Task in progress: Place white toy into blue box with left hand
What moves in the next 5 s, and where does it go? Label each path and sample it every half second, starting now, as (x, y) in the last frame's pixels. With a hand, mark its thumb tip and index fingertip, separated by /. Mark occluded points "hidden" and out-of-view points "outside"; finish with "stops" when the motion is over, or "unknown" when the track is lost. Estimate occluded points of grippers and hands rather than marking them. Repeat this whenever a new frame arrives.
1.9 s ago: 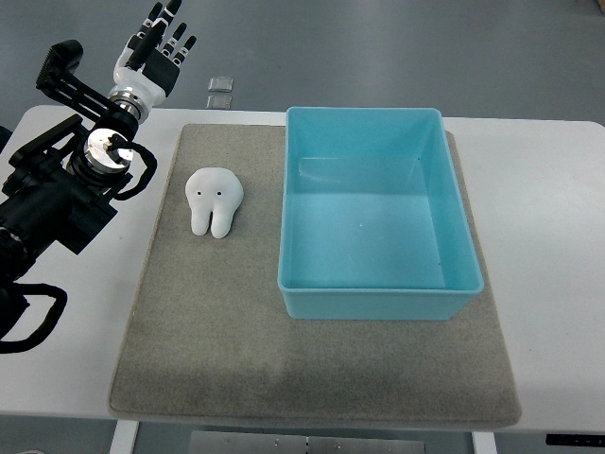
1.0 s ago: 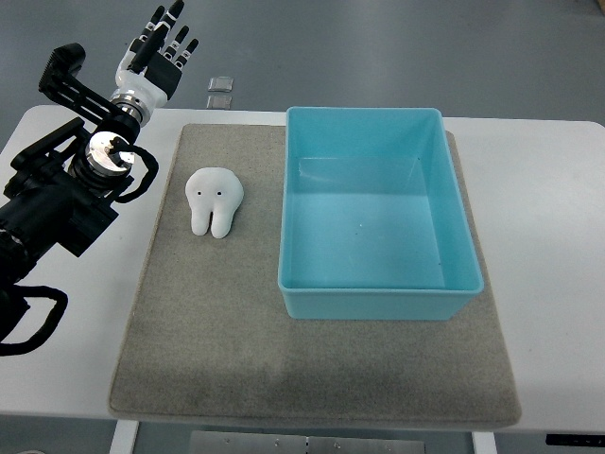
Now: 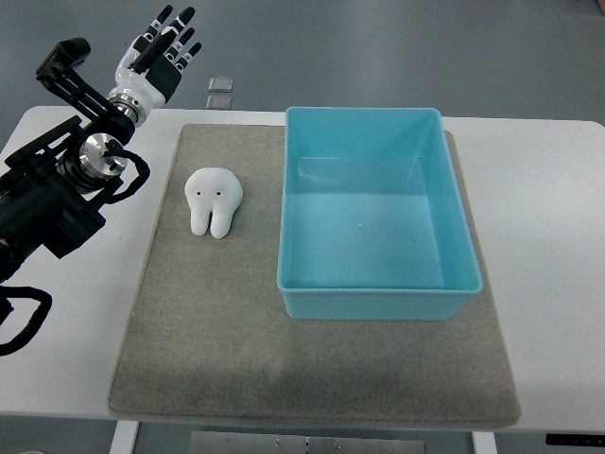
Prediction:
white tooth-shaped plush toy: (214, 199) (214, 199) (214, 199) (214, 199) (214, 199) (214, 199) (214, 199) (217, 193) (224, 170) (236, 132) (257, 105)
black and white robot hand: (192, 9)/(170, 7) (226, 40)/(203, 8) (243, 83)/(233, 34) (248, 135)/(261, 76) (238, 185)/(270, 128) (217, 206)/(256, 156) (212, 210)/(252, 162) (215, 202)/(245, 168) (225, 175)/(245, 151) (239, 135)/(254, 110) (261, 106)/(272, 82)

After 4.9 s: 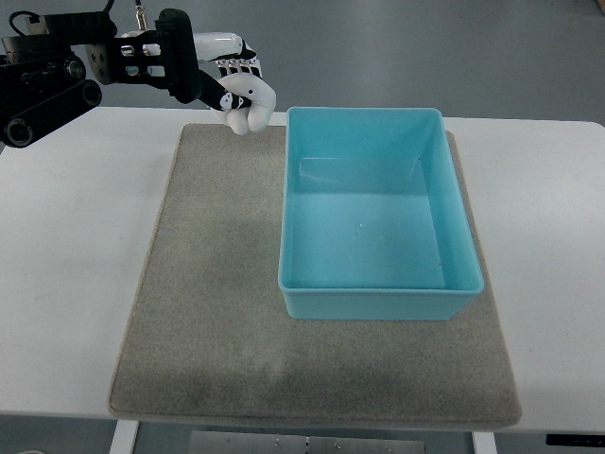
white tooth-shaped plush toy: (245, 102) (299, 117) (344, 158) (361, 176) (382, 183) (404, 157) stops
black and white robot hand: (250, 103)/(260, 78) (304, 118)/(315, 92) (348, 159)/(362, 133) (343, 186)/(373, 147) (337, 196)/(378, 144) (307, 127)/(332, 69) (250, 49)/(251, 0) (220, 1)/(207, 0) (201, 3)/(177, 0) (222, 24)/(198, 8) (213, 29)/(188, 15)

